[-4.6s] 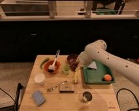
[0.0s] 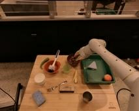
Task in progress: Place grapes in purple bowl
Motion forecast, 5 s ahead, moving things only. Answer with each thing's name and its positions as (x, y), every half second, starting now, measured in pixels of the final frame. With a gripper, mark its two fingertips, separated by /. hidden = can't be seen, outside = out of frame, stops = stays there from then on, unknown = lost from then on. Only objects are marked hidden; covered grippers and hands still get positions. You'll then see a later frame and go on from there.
bunch of dark red grapes: (73, 60) (74, 60) (74, 60) (73, 58) (72, 57) (72, 58) (72, 58) (73, 59) stops
robot's right gripper: (76, 57)/(75, 56) (76, 57)/(76, 56) (76, 56)/(76, 55) (75, 55)/(75, 54) (74, 54)/(74, 53) (73, 57)/(72, 50) (74, 60)/(72, 48) (75, 60)/(73, 48) (75, 60)/(73, 48) (77, 60)/(74, 48) (78, 61)/(76, 49)

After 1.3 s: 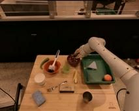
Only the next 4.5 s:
robot's right gripper: (75, 55)/(75, 54) (74, 54)/(74, 53) (74, 56)/(73, 51) (74, 60)/(72, 48) (74, 60)/(72, 48) (75, 60)/(73, 48) (76, 60)/(74, 48) (78, 61)/(75, 49) (80, 62)/(77, 50) (81, 63)/(78, 50)

